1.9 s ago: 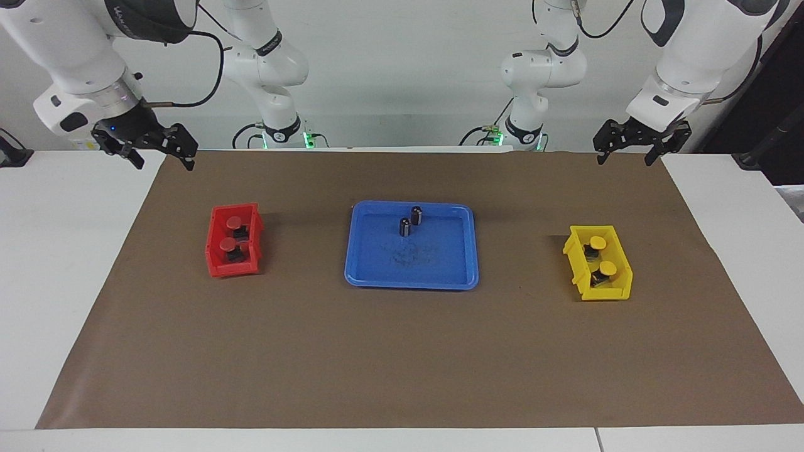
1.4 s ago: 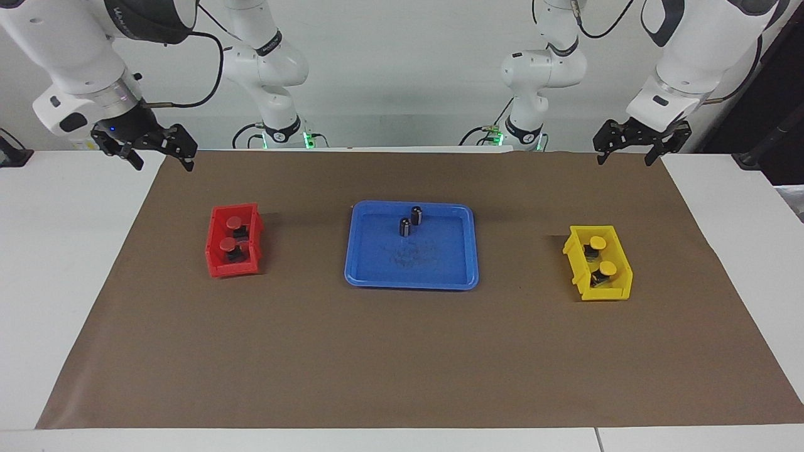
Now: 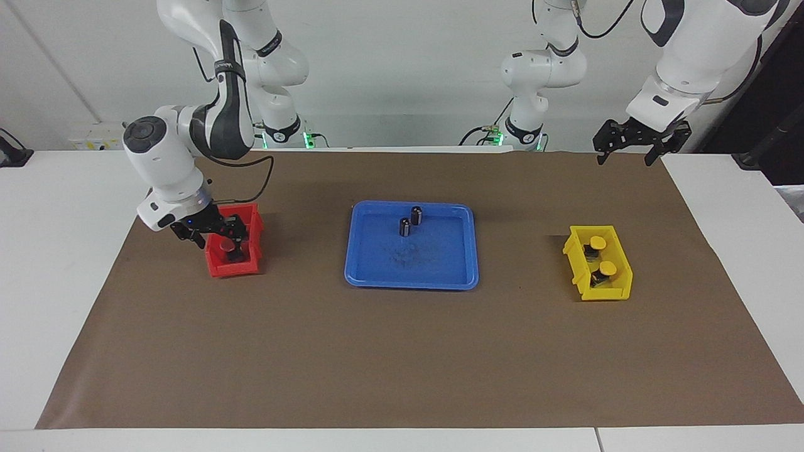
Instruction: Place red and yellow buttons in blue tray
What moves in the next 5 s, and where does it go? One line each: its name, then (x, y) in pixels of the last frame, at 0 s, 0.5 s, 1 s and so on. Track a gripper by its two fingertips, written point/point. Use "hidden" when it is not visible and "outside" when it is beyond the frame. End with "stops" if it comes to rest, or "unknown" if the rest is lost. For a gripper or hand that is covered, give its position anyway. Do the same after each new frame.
red button: (231, 250) (231, 250) (231, 250) (230, 248) (250, 248) (349, 255) (404, 258) stops
yellow button: (603, 272) (603, 272) (603, 272) (603, 272) (603, 272) (603, 272) (603, 272) (603, 272) (604, 272) (612, 258) (513, 246)
robot's left gripper: (603, 161)/(647, 161) (601, 161)/(646, 161) (606, 161)/(650, 160) (606, 161)/(650, 160) (612, 184)/(652, 181) (604, 239)/(632, 236) (599, 264)/(626, 261) (598, 271)/(624, 269) (600, 272)/(616, 270) (611, 256)/(627, 254) (516, 242)/(532, 238)
robot's right gripper: (203, 246)/(236, 245) (211, 246)/(240, 246) (216, 246)/(241, 246) (221, 247)/(237, 247) (224, 241)/(242, 240) (355, 247)/(372, 249) (396, 256)/(411, 259) (398, 255)/(414, 258) (361, 256)/(393, 261) (241, 223)/(276, 223) (214, 218)/(244, 214)

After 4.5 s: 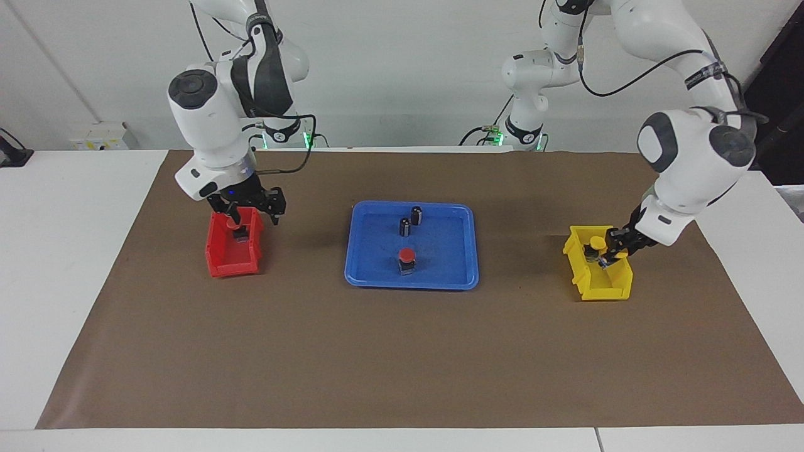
red button: (237, 229) (237, 229) (237, 229) (237, 229) (237, 229) (234, 229) (266, 230) (355, 251) (364, 261) stops
yellow button: (612, 257) (512, 246) (452, 248) (439, 253) (430, 256) stops
robot's left gripper: (612, 255)/(628, 253) (514, 242)/(529, 238) (446, 247)/(460, 242) (426, 257)/(440, 253) (422, 257)/(447, 248) (482, 228)/(517, 219) (584, 206)/(625, 207) (620, 215)/(661, 216) (600, 240)/(630, 241) (591, 244)/(617, 244) (586, 245)/(612, 245)
robot's right gripper: (240, 222)/(275, 223) (214, 218)/(244, 214) (216, 222)/(241, 218) (219, 227)/(243, 224) (223, 228)/(244, 225) (224, 227)/(239, 225) (257, 227)/(275, 225) (353, 248)/(370, 249) (355, 259)/(371, 259) (355, 259)/(375, 259) (274, 241)/(313, 248)

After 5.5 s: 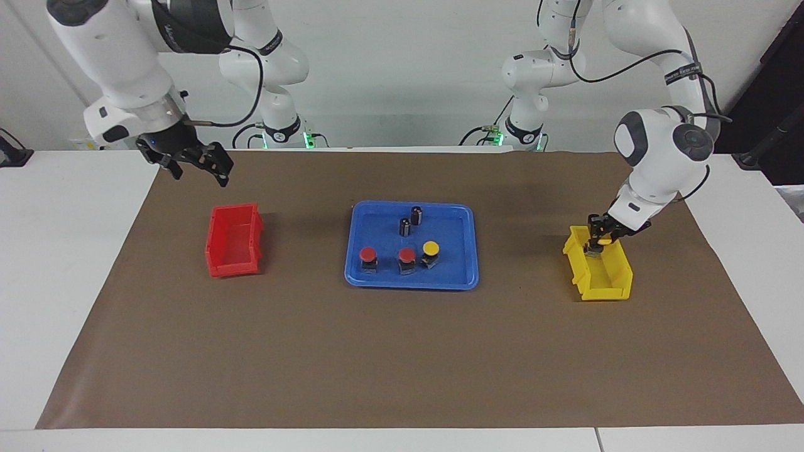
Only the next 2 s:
yellow button: (597, 245) (540, 235) (477, 247) (461, 257) (460, 257)
robot's left gripper: (596, 240)/(611, 240) (556, 224)/(572, 221) (460, 245)/(474, 242) (456, 255)/(470, 251) (452, 255)/(472, 250)
robot's right gripper: (178, 175)/(221, 182) (151, 170)/(195, 175) (158, 171)/(202, 176) stops

